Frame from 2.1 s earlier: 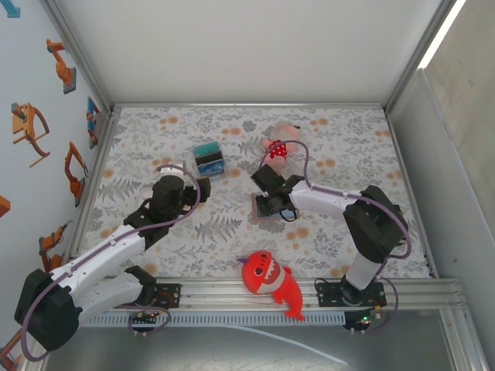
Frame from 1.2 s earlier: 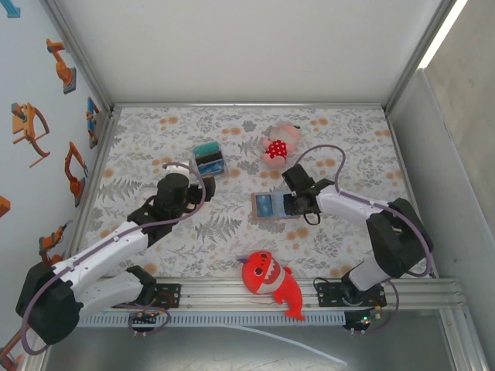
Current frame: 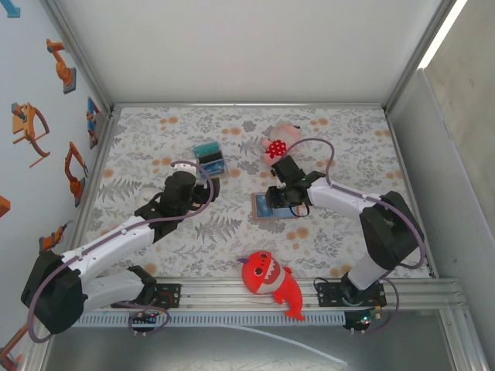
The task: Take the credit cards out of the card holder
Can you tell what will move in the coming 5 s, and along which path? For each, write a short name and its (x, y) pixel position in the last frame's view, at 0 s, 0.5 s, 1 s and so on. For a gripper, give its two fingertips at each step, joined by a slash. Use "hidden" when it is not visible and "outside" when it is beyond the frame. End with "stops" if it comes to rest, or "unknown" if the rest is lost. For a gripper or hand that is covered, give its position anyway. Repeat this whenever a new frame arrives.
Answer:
brown card holder with clear sleeves: (275, 206) (275, 206) (269, 208) stops
blue VIP credit card: (264, 206) (264, 206) (257, 208) stops
robot's left gripper: (185, 176)/(213, 179) (186, 176)/(213, 179) (189, 178)/(216, 182) (197, 182)/(223, 189) (215, 191)/(238, 202) (223, 195)/(244, 208) stops
robot's right gripper: (270, 201)/(278, 200) (264, 205)/(273, 205) (259, 207)/(268, 207) (254, 209)/(262, 209) (255, 210)/(263, 210) (256, 211)/(264, 211) (256, 211)/(264, 212) (257, 210)/(263, 212) (259, 209)/(262, 210) (259, 205)/(261, 206) (260, 204)/(262, 205)

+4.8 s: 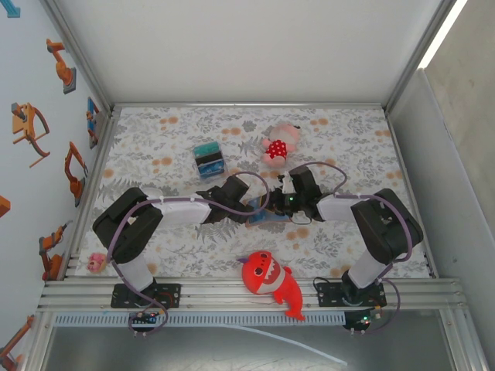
blue VIP credit card: (257, 210) (258, 209) (259, 209) (263, 209) (270, 206) (272, 203) (272, 200) (266, 196) (263, 196) (262, 198) (259, 198)
robot's left gripper: (224, 196)/(245, 210) (224, 195)/(245, 210) (224, 195)/(245, 209) (224, 195)/(245, 210) (219, 195)/(241, 210) (219, 184)/(242, 198) (215, 174)/(239, 185) (233, 173)/(250, 188) (247, 181)/(254, 195) (251, 194)/(253, 198) (251, 198)/(251, 198)
robot's right gripper: (259, 204)/(261, 206) (262, 203)/(264, 204) (265, 202)/(266, 203) (271, 204)/(271, 204) (275, 201)/(275, 201) (277, 198)/(277, 198) (277, 195)/(277, 195) (271, 189)/(271, 189) (265, 191)/(265, 191) (263, 196)/(263, 196) (262, 195)/(267, 191)

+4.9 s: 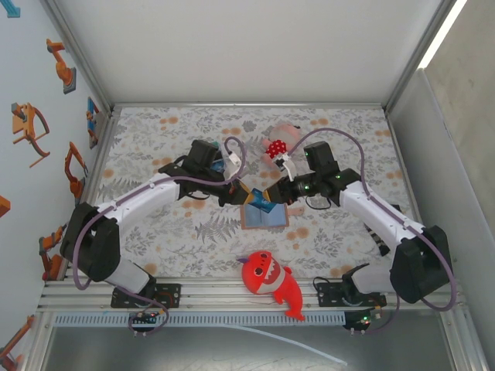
blue VIP credit card: (261, 200) (248, 189) (244, 175) (245, 171) (245, 174) (246, 179) (243, 181) (229, 171) (213, 162) stops
robot's left gripper: (252, 198)/(252, 198) (239, 195)/(239, 195) (235, 178)/(235, 179) (237, 177)/(237, 177) (234, 178)/(237, 180) (223, 162)/(234, 173) (236, 174)/(239, 183) (236, 179)/(236, 179) (212, 162)/(212, 162) stops
robot's right gripper: (263, 195)/(265, 193) (266, 186)/(274, 181) (257, 178)/(262, 177) (252, 174)/(253, 174) (252, 175)/(252, 175) (254, 178)/(254, 178) (252, 186)/(252, 186) (250, 185)/(256, 181) (265, 187)/(277, 184) (273, 186)/(287, 184) (274, 187)/(287, 185)

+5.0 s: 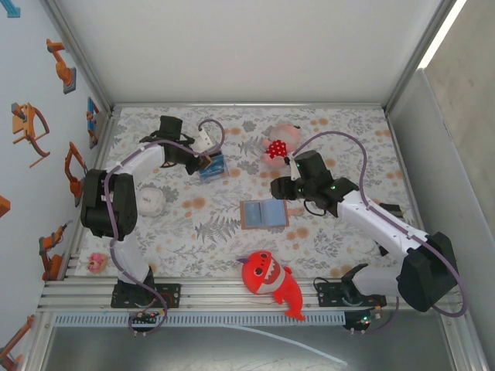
robot's left gripper: (210, 162)/(210, 162) (208, 158)/(211, 166) (202, 150)/(211, 166) (179, 155)/(202, 170) (169, 158)/(196, 168) (169, 162)/(195, 171) (169, 161)/(195, 170) (169, 162)/(196, 171) (171, 158)/(197, 168) stops
robot's right gripper: (274, 187)/(287, 185) (274, 186)/(287, 184) (269, 196)/(281, 192) (249, 210)/(260, 206) (246, 220)/(259, 214) (246, 223)/(259, 216) (244, 223)/(257, 216) (249, 218)/(257, 214) (254, 212)/(260, 209) (261, 205)/(267, 203) (273, 207)/(279, 205)

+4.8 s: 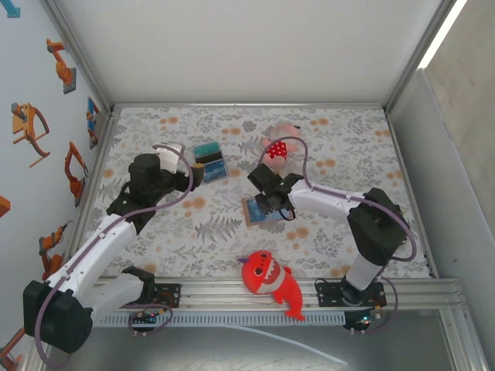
robot's left gripper: (172, 156)/(199, 166) (180, 158)/(206, 171) (216, 174)/(238, 192) (235, 197)/(252, 218) (239, 196)/(256, 216) (236, 187)/(254, 205) (234, 186)/(253, 202) (236, 190)/(255, 206) stops
robot's right gripper: (266, 204)/(273, 202) (277, 209)/(284, 207) (286, 207)/(296, 206) (296, 204)/(303, 204) (286, 203)/(290, 203) (278, 206)/(282, 207) (271, 207)/(275, 208) (268, 207)/(272, 208) (267, 209)/(271, 210) (265, 208)/(269, 209) (266, 208)/(267, 208)

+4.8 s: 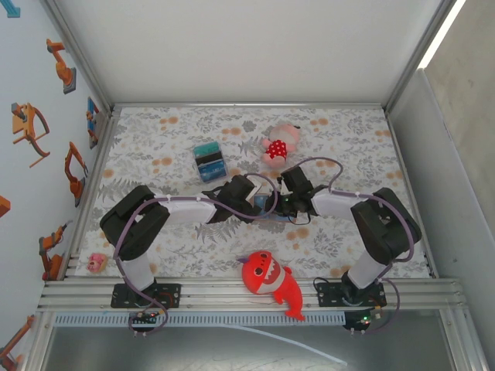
blue credit card: (262, 206) (263, 205) (264, 204) (265, 203) (265, 203) (263, 203) (266, 205) (272, 205) stops
robot's left gripper: (237, 192)/(255, 209) (236, 192)/(254, 210) (235, 193)/(254, 210) (235, 193)/(254, 210) (235, 193)/(254, 210) (235, 193)/(253, 210) (234, 194)/(253, 211) (231, 195)/(250, 213) (238, 186)/(257, 204) (248, 188)/(265, 206) (245, 189)/(262, 208)
robot's right gripper: (266, 208)/(268, 209) (266, 207)/(266, 207) (270, 205)/(270, 205) (270, 205)/(270, 205) (270, 204)/(271, 204) (269, 203)/(270, 203) (274, 205)/(274, 205) (279, 203)/(279, 203) stops

